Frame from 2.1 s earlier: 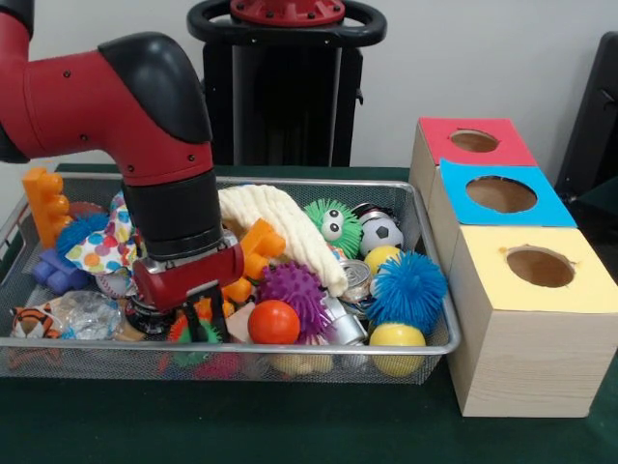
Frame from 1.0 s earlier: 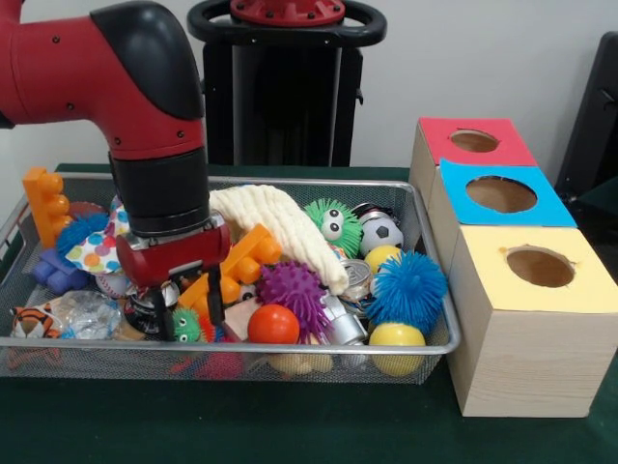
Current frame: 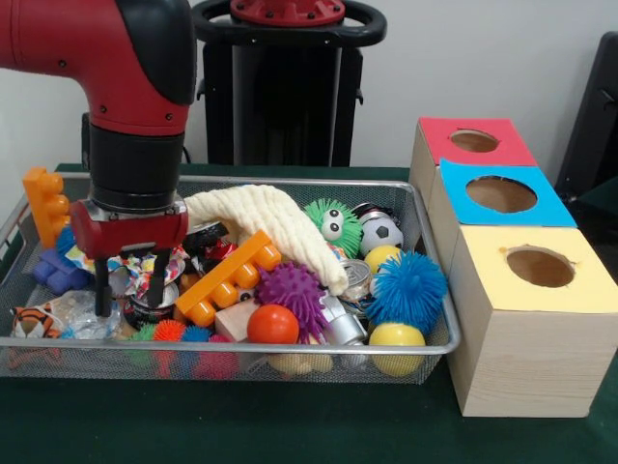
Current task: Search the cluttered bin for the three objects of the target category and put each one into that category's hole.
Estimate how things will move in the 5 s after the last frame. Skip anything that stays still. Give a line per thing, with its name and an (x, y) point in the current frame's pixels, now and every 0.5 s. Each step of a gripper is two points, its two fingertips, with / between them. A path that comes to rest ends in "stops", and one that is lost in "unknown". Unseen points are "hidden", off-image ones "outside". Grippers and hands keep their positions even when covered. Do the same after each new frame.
crushed clear plastic bottle: (85, 316) (85, 316) (85, 317) (86, 318) (80, 316) (73, 313) (66, 313) (61, 314) (61, 315) (63, 312) (66, 309)
plush tiger toy: (36, 331) (36, 331) (36, 331) (36, 331) (32, 330) (16, 328) (15, 333) (10, 337) (10, 337) (16, 335) (22, 332)
gripper: (143, 308)/(106, 316) (95, 304)/(55, 309) (113, 325)/(75, 331) (133, 342)/(96, 348) (105, 325)/(69, 329) (68, 312)/(30, 312) (42, 320)/(3, 318) (34, 337)/outside (35, 343)/outside (51, 334)/(10, 334) (43, 311)/(1, 310)

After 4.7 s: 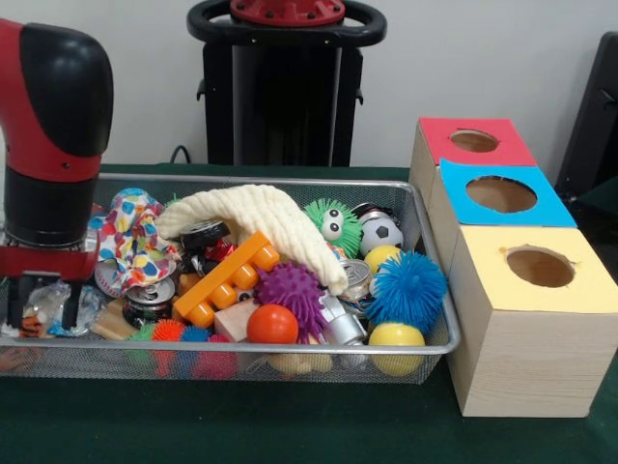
crushed clear plastic bottle: (64, 309) (68, 309) (68, 309) (68, 309) (68, 309) (69, 309) (71, 309) (73, 310) stops
gripper: (56, 330)/(15, 330) (35, 306)/outside (25, 303)/outside (31, 305)/outside (37, 304)/outside (58, 308)/(19, 308) (89, 309)/(52, 312) (94, 310)/(57, 314) (96, 312)/(58, 315) (98, 315)/(60, 318) (97, 322)/(59, 325)

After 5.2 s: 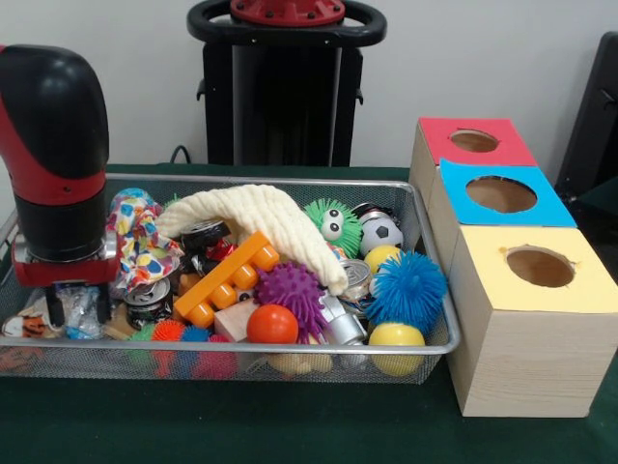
gripper: (93, 322)/(59, 326) (63, 329)/(63, 329) (60, 331)/(60, 331) (66, 307)/(66, 307) (37, 250)/(37, 250) (68, 281)/(68, 281) (102, 315)/(102, 315) (100, 339)/(100, 339) (122, 338)/(91, 344) (125, 337)/(86, 344) (111, 333)/(73, 339)

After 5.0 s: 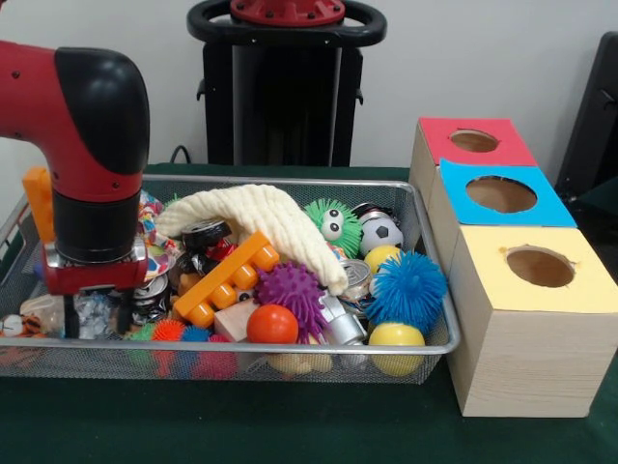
crushed clear plastic bottle: (76, 318) (59, 320) (48, 323) (47, 323) (43, 280) (41, 257) (38, 247) (33, 231) (29, 224) (32, 229) (37, 238)
purple toy block: (62, 268) hidden hidden hidden hidden hidden hidden (47, 257) (50, 268) stops
polka dot cloth: (130, 242) (130, 241) (134, 244) (134, 244) (140, 236) (142, 234) (139, 236) stops
plush tiger toy: (19, 333) (11, 337) (5, 340) (5, 340) (25, 326) (33, 320) stops
white baseball: hidden (120, 277) (120, 277) (120, 277) (127, 268) stops
gripper: (115, 334)/(77, 340) (80, 341)/(40, 345) (64, 346)/(23, 350) (64, 346)/(23, 350) (86, 310)/(49, 315) (88, 266)/(52, 271) (78, 259)/(41, 262) (59, 245)/(21, 247) (49, 236)/(11, 237) (58, 242)/(22, 244) (64, 253)/(29, 255)

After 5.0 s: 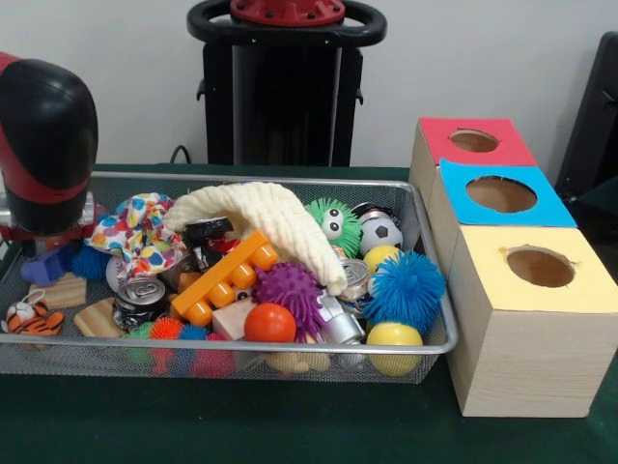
crushed clear plastic bottle: (37, 238) (39, 241) hidden hidden (31, 261) (53, 283) stops
purple toy block: (46, 265) (46, 265) (51, 265) (51, 264) (53, 281) (37, 271) (9, 264) (16, 289) (42, 289) (88, 281) (171, 249)
polka dot cloth: (135, 236) (135, 236) (133, 236) (133, 236) (133, 236) (131, 236) (131, 236) (131, 236) (131, 236) (133, 236) (157, 215)
crushed black can: (209, 231) (209, 231) (209, 231) (209, 231) (209, 231) (209, 231) (209, 231) (209, 231) (209, 231) (209, 231) (230, 222)
gripper: (64, 253)/(29, 255) (65, 253)/(33, 256) (40, 250)/(40, 250) (39, 250)/(39, 250) (42, 271)/(42, 271) (28, 265)/(28, 265) outside (3, 283)/(3, 283) (37, 292)/(37, 292) (71, 286)/(71, 286) (165, 248)/(165, 248)

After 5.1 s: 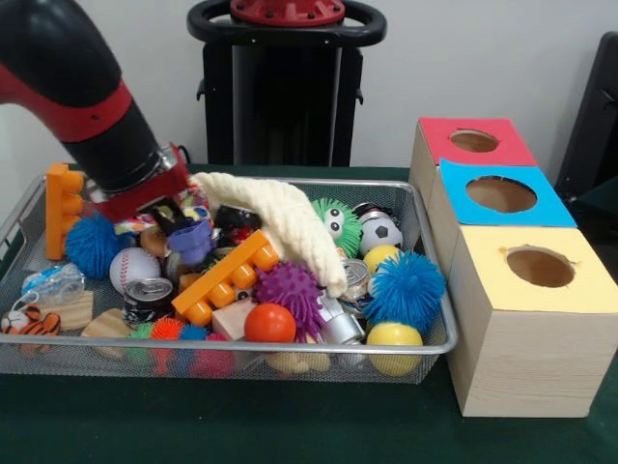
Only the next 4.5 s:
purple toy block: (190, 242) (221, 232) (216, 233) (207, 243) stops
polka dot cloth: (164, 209) (178, 209) (178, 208) stops
white baseball: (134, 272) (134, 272) (134, 272) (134, 272) (134, 272) (134, 272) (128, 274) (121, 274) stops
crushed black can: (237, 219) (261, 215) (259, 215) (249, 220) stops
gripper: (180, 241)/(180, 241) (229, 220)/(203, 236) (225, 218)/(196, 236) (185, 227)/(153, 242) (164, 245)/(129, 259) (150, 253)/(116, 265) (129, 263)/(95, 273) (93, 256)/(57, 264) (60, 252)/(23, 258) (70, 269)/(33, 275)

